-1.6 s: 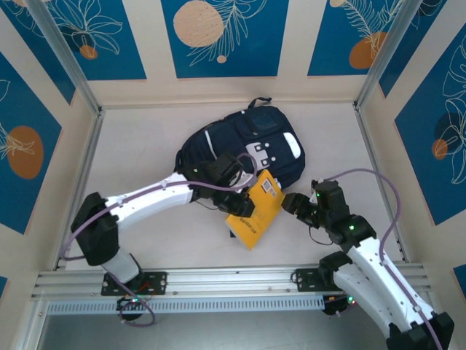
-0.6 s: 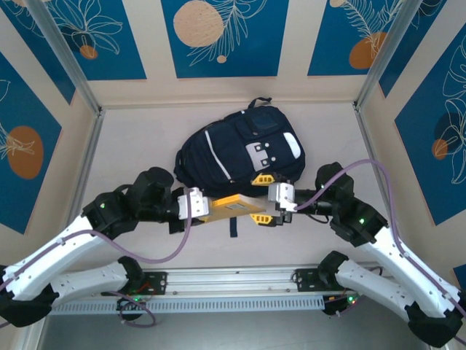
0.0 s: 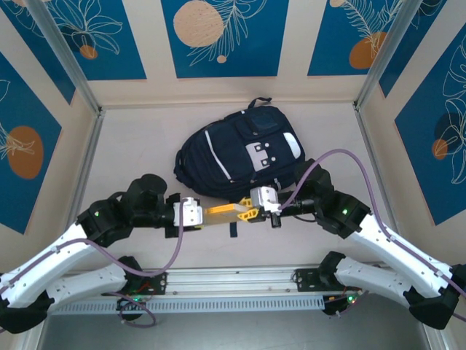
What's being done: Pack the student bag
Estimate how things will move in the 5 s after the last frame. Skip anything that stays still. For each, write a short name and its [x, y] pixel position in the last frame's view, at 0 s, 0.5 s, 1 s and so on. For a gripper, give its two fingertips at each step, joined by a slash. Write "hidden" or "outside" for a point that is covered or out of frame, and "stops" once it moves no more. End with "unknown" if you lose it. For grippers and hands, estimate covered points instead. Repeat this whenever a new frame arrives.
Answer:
yellow book: [224, 214] [231, 212] [238, 210] [241, 205] [242, 204] [242, 202] [223, 191] [199, 178] [170, 167] [129, 165] [131, 164]
robot's left gripper: [204, 213]/[205, 221] [204, 190]/[211, 217] [211, 192]/[212, 216] [218, 195]/[217, 209] [220, 201]/[220, 204] [220, 198]/[219, 209] [221, 202]/[221, 205] [210, 186]/[212, 188] [152, 171]/[156, 170] [123, 176]/[127, 175] [125, 173]/[129, 172]
robot's right gripper: [238, 212]/[238, 210] [264, 208]/[264, 204] [272, 213]/[272, 209] [272, 206]/[273, 202] [273, 203]/[273, 200] [273, 202]/[273, 198] [273, 200]/[273, 197] [278, 184]/[287, 173] [254, 174]/[261, 171] [208, 163]/[226, 153] [206, 161]/[223, 153]

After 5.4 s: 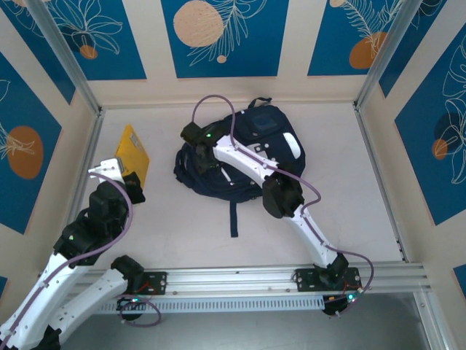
yellow book: [133, 163] [135, 163] [154, 169] [181, 173] [209, 170] [219, 163] [227, 157] hidden hidden hidden hidden
navy backpack: [242, 155] [242, 155] [247, 154] [253, 154] [260, 156] [259, 156] [258, 156] [257, 157] [256, 158] [255, 161] [252, 166]
robot's left gripper: [127, 173]/[131, 172] [129, 173]/[133, 172] [136, 173]/[140, 173] [171, 179]/[174, 179] [201, 175]/[203, 173] [208, 164]/[209, 161] [221, 160]/[222, 157] [238, 157]/[240, 156] [256, 160]/[265, 150] [221, 166]/[233, 157] [180, 180]/[196, 175]
robot's right gripper: [205, 168]/[222, 159] [213, 167]/[218, 165] [230, 152]/[230, 151] [254, 145]/[254, 146] [261, 142]/[261, 142] [261, 141]/[261, 141] [261, 139]/[261, 139] [253, 142]/[253, 142] [249, 140]/[249, 140] [256, 141]/[256, 141] [228, 160]/[229, 161]

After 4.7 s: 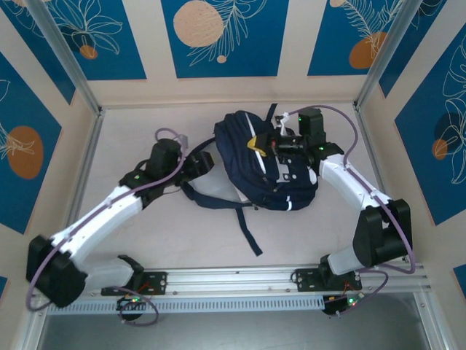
navy backpack: [254, 162] [251, 168] [249, 173] [249, 173] [249, 172] [248, 170] [248, 169] [248, 166] [250, 161] [251, 159] [253, 157]
robot's left gripper: [197, 167]/[211, 160] [186, 197]/[202, 194] [193, 205]/[208, 205] [193, 205]/[206, 206] [177, 202]/[188, 200] [178, 203]/[190, 201] [208, 215]/[221, 217] [224, 206]/[238, 210] [233, 200]/[246, 206] [233, 195]/[243, 200] [235, 195]/[241, 198]
robot's right gripper: [249, 145]/[249, 145] [217, 164]/[220, 167] [233, 160]/[243, 163] [237, 182]/[248, 182] [216, 181]/[220, 181] [215, 172]/[216, 172] [220, 160]/[220, 161] [228, 149]/[228, 150] [236, 142]/[236, 142] [239, 138]/[240, 138] [240, 137]/[240, 138]

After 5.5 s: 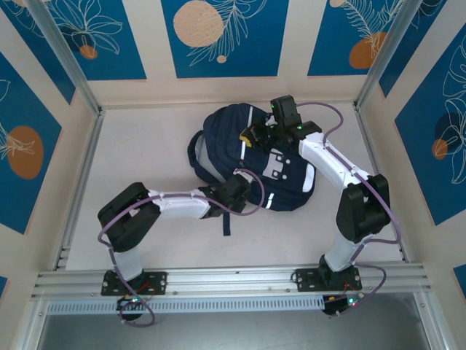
robot's left gripper: [237, 195]/[239, 196] [236, 196]/[236, 196] [232, 202]/[232, 202] [230, 204]/[230, 204] [228, 205]/[228, 205] [219, 201]/[219, 201] [213, 193]/[213, 193] [205, 191]/[205, 191] [193, 188]/[193, 188] [193, 193]/[193, 193] [209, 200]/[219, 203]
robot's right gripper: [242, 137]/[242, 138] [243, 139]/[243, 139] [240, 143]/[250, 150] [266, 195]/[272, 201] [258, 198]/[265, 212] [263, 207]/[263, 208] [269, 204]/[269, 205] [253, 182]/[263, 186] [222, 167]/[234, 169] [221, 165]/[221, 165] [233, 143]/[234, 143]

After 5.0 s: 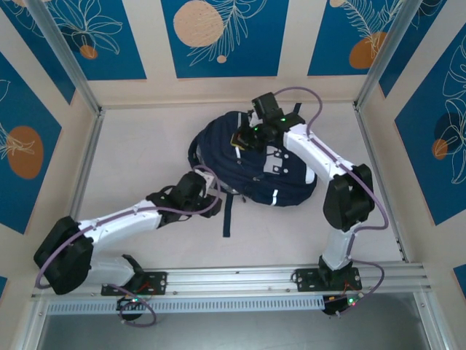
robot's left gripper: [209, 200]/[219, 203] [230, 195]/[241, 203] [234, 190]/[246, 198] [238, 190]/[238, 190] [232, 189]/[232, 189] [227, 190]/[235, 195] [233, 187]/[243, 196] [241, 181]/[244, 183] [239, 184]/[239, 184] [229, 185]/[229, 185] [215, 182]/[215, 182]
robot's right gripper: [233, 143]/[233, 143] [239, 136]/[240, 137] [238, 134]/[238, 134] [238, 137]/[238, 138] [240, 138]/[241, 139] [241, 138]/[241, 138] [241, 136]/[242, 137] [241, 134]/[241, 134] [242, 136]/[242, 136] [242, 140]/[242, 140] [235, 147]/[235, 147]

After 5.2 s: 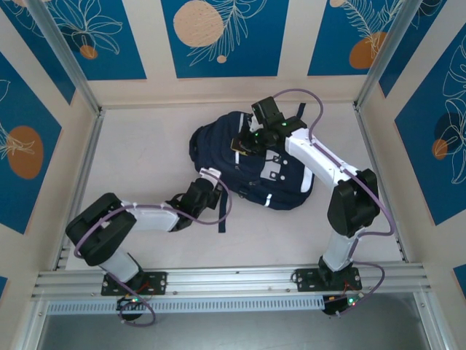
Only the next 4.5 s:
navy backpack: [253, 160] [254, 164] [254, 168] [254, 168] [254, 168] [253, 168] [253, 169] [255, 169] stops
robot's left gripper: [212, 183]/[212, 183] [221, 199]/[221, 199] [233, 213]/[233, 213] [235, 215]/[235, 215] [230, 215]/[230, 215] [218, 210]/[218, 210] [215, 210]/[215, 210] [243, 223]/[243, 223] [246, 226]/[246, 226] [235, 222]/[235, 222]
robot's right gripper: [234, 148]/[236, 149] [259, 158]/[268, 163] [255, 208]/[265, 222] [253, 203]/[255, 208] [261, 201]/[261, 202] [270, 202]/[270, 202] [282, 196]/[283, 198] [262, 202]/[268, 216] [268, 211]/[268, 212] [271, 213]/[271, 213]

